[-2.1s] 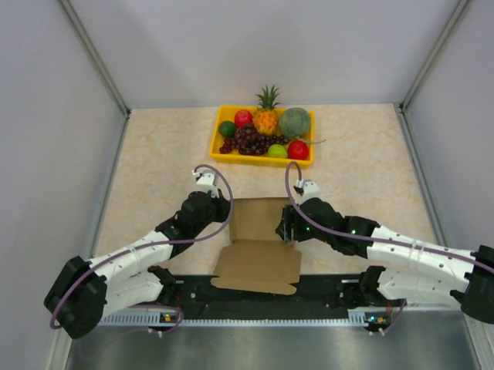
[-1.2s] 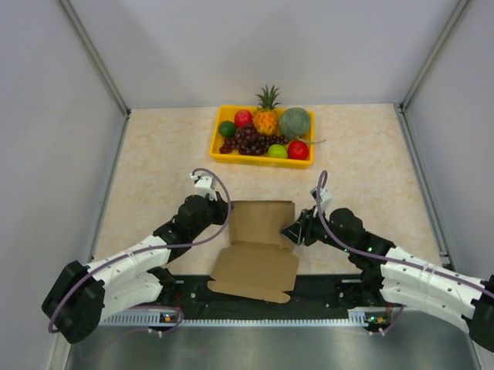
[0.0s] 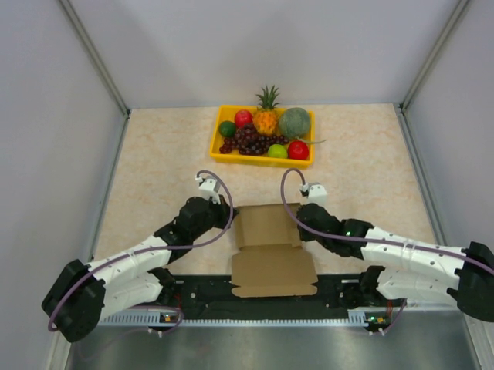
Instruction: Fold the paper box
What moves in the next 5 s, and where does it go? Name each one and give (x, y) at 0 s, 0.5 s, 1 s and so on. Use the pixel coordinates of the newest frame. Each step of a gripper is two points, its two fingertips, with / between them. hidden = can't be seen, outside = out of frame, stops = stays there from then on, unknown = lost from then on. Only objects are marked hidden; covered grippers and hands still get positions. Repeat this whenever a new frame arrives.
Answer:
brown cardboard box: (271, 251) (270, 252) (270, 253) (269, 249) (270, 244) (271, 244) (271, 244) (268, 239) (266, 232) (264, 226) (264, 227)
robot's left gripper: (237, 210)/(237, 210) (238, 211)/(238, 211) (238, 212)/(238, 212) (237, 212)/(237, 212) (237, 215)/(238, 215) (236, 228)/(242, 230) (237, 227)/(240, 227) (236, 224)/(238, 225) (238, 209)/(238, 209) (237, 199)/(237, 199) (235, 199)/(235, 199)
robot's right gripper: (298, 225)/(300, 225) (297, 225)/(306, 223) (292, 226)/(302, 224) (297, 226)/(299, 226) (297, 225)/(298, 225) (298, 228)/(298, 228) (298, 229)/(298, 229) (296, 227)/(296, 227) (295, 220)/(296, 221) (296, 213)/(296, 213) (289, 213)/(294, 213)

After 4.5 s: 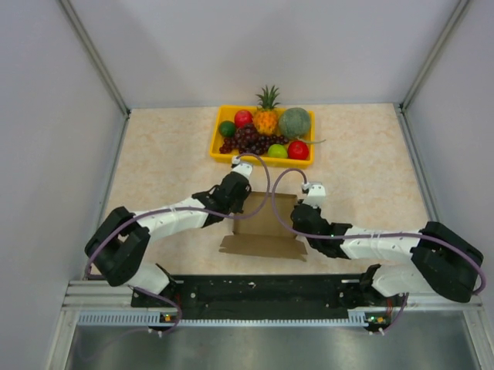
brown cardboard box: (264, 226) (264, 228) (264, 230) (264, 235) (264, 240) (265, 240) (266, 241) (270, 243) (273, 245) (274, 244) (278, 247)
robot's left gripper: (237, 200)/(237, 200) (235, 198)/(235, 198) (238, 193)/(238, 193) (240, 195)/(240, 195) (238, 199)/(238, 199) (238, 199)/(238, 199) (238, 199)/(238, 199) (239, 203)/(241, 204) (241, 209)/(245, 211) (242, 212)/(242, 212) (242, 220)/(249, 222)
robot's right gripper: (296, 213)/(296, 213) (289, 213)/(294, 213) (296, 209)/(296, 209) (299, 209)/(299, 209) (292, 214)/(304, 212) (294, 230)/(304, 228) (297, 222)/(297, 222) (300, 223)/(301, 223) stops

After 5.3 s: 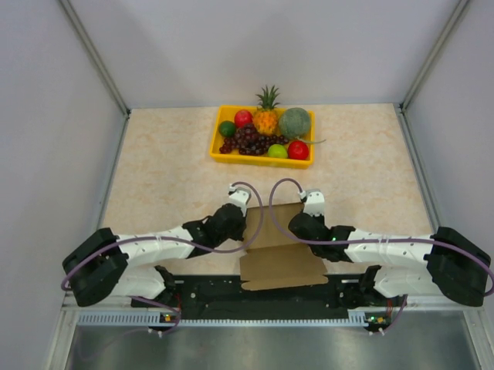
brown cardboard box: (279, 246) (279, 244) (276, 243) (273, 243) (269, 243) (264, 243) (267, 247) (269, 250) (264, 243) (263, 236) (263, 236)
robot's left gripper: (244, 225)/(245, 225) (241, 224)/(247, 226) (241, 233)/(249, 237) (244, 229)/(244, 229) (231, 224)/(232, 224) (227, 220)/(240, 224) (219, 216)/(242, 224) (204, 210)/(227, 213) (214, 208)/(233, 209) (211, 211)/(229, 210) (216, 213)/(227, 213)
robot's right gripper: (304, 225)/(305, 224) (303, 225)/(303, 225) (302, 225)/(302, 225) (302, 226)/(302, 226) (291, 220)/(291, 220) (289, 215)/(290, 215) (287, 215)/(287, 215) (287, 219)/(287, 219) (267, 212)/(271, 208) (276, 177)/(296, 173) (330, 231)/(345, 234)

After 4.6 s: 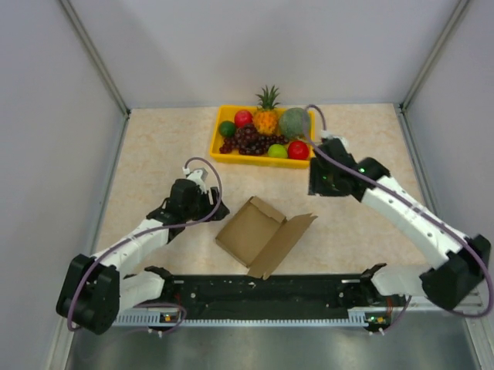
robot's left gripper: (212, 211)/(227, 210) (209, 208)/(225, 208) (223, 209)/(235, 211) (233, 209)/(241, 211) (238, 211)/(243, 212) (240, 212)/(244, 213) (241, 209)/(245, 210) (241, 211)/(246, 212) stops
robot's right gripper: (310, 190)/(326, 190) (332, 207)/(349, 211) (271, 185)/(279, 182) (266, 199)/(270, 196) (262, 208)/(265, 205) (266, 210)/(266, 209) (267, 204)/(267, 204) (266, 206)/(269, 203) (273, 214)/(275, 211) (274, 208)/(275, 208) (271, 209)/(278, 203)

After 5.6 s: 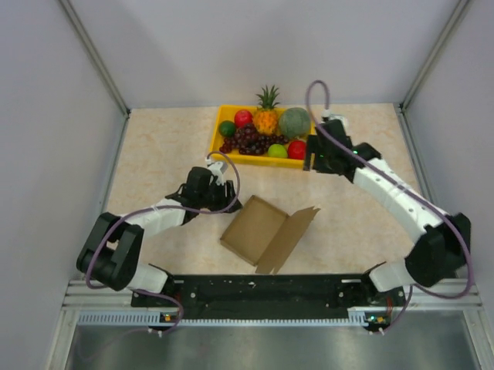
brown cardboard box: (267, 234) (268, 231) (270, 218) (273, 215) (276, 214) (276, 216) (276, 216) (273, 205) (270, 194) (268, 188) (268, 188)
robot's left gripper: (230, 205)/(241, 206) (237, 214)/(247, 214) (245, 233)/(253, 231) (229, 206)/(241, 207) (240, 164)/(254, 170) (249, 172)/(254, 173) (251, 184)/(253, 185) (241, 200)/(243, 201) (227, 216)/(236, 216) (217, 190)/(232, 190) (220, 164)/(232, 161)
robot's right gripper: (306, 166)/(327, 168) (313, 235)/(321, 238) (276, 199)/(284, 203) (294, 185)/(305, 187) (305, 196)/(323, 195) (324, 228)/(329, 231) (292, 266)/(292, 266) (290, 242)/(290, 242) (302, 216)/(304, 217) (303, 199)/(318, 200) (300, 170)/(312, 172)

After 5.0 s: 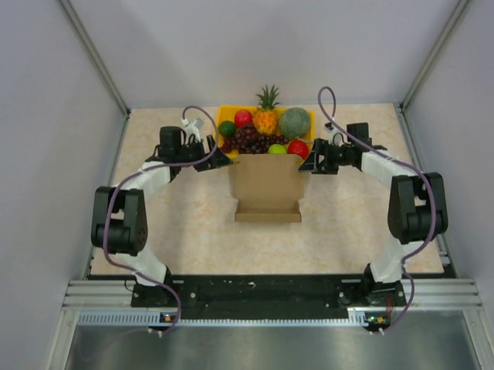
brown cardboard box: (268, 188) (268, 188) (268, 189) (267, 190) (262, 194) (259, 201) (255, 204) (258, 193) (263, 188) (266, 195) (268, 200)
robot's left gripper: (220, 165)/(232, 162) (226, 169)/(235, 168) (236, 173)/(240, 171) (239, 172)/(239, 172) (235, 175)/(235, 175) (233, 176)/(233, 176) (230, 180)/(230, 180) (233, 183)/(233, 183) (234, 180)/(234, 180) (239, 191)/(239, 191) (239, 197)/(239, 197)
robot's right gripper: (299, 170)/(311, 172) (294, 175)/(300, 177) (294, 174)/(295, 175) (294, 173)/(294, 173) (291, 176)/(291, 176) (290, 184)/(291, 184) (287, 188)/(288, 188) (278, 198)/(295, 194) (297, 187)/(312, 178) (300, 165)/(311, 153) (295, 167)/(300, 152)

